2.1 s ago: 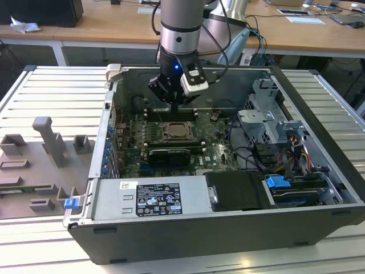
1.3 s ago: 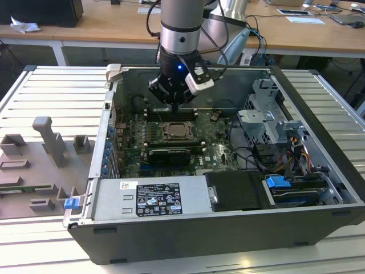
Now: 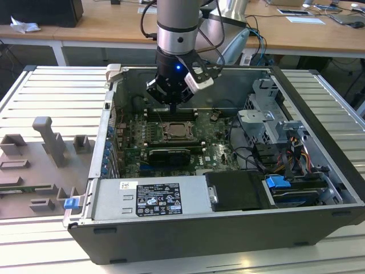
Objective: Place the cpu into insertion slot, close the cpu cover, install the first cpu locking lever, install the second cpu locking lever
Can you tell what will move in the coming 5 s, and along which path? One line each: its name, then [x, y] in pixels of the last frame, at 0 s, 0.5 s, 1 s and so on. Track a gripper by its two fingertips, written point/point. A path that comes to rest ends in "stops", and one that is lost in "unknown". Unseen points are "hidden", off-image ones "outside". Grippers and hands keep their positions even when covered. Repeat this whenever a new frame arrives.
first metal CPU locking lever: [159, 116] [159, 116] [159, 116] [159, 116] [160, 116] [163, 116] [175, 117] stops
gripper: [172, 115]/[172, 115] [166, 115]/[166, 115] [152, 115]/[152, 115] [150, 113]/[150, 113] [150, 110]/[150, 110] [158, 110]/[158, 110] [170, 111]/[169, 111] [173, 111]/[173, 111] [173, 110]/[173, 110] [173, 112]/[173, 112] [174, 113]/[174, 113]

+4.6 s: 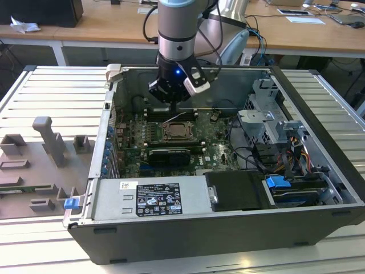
gripper: [173, 112]/[173, 112] [174, 113]/[174, 113] [175, 114]/[175, 114] [175, 114]/[175, 114] [177, 114]/[177, 114] [178, 115]/[178, 115] [180, 115]/[180, 115] [181, 116]/[181, 116] [181, 117]/[181, 117] stops

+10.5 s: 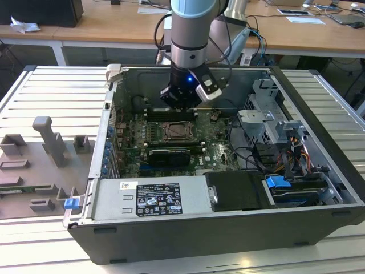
gripper: [183, 116]/[183, 116] [184, 112]/[183, 113] [184, 116]/[184, 116] [184, 119]/[184, 119] [185, 121]/[185, 121] [185, 123]/[185, 123] [185, 125]/[185, 125] stops

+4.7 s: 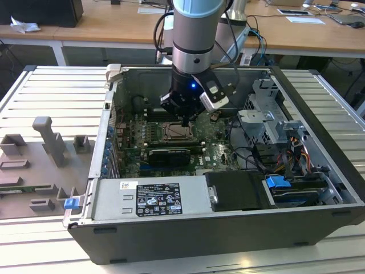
gripper: [185, 126]/[185, 126] [185, 126]/[185, 126] [185, 128]/[185, 128] [186, 131]/[185, 131] [186, 132]/[186, 132] [186, 133]/[185, 133] [186, 134]/[185, 134] [185, 135]/[185, 135] [184, 135]/[184, 135] [177, 136]/[176, 136] [170, 137]/[170, 137]

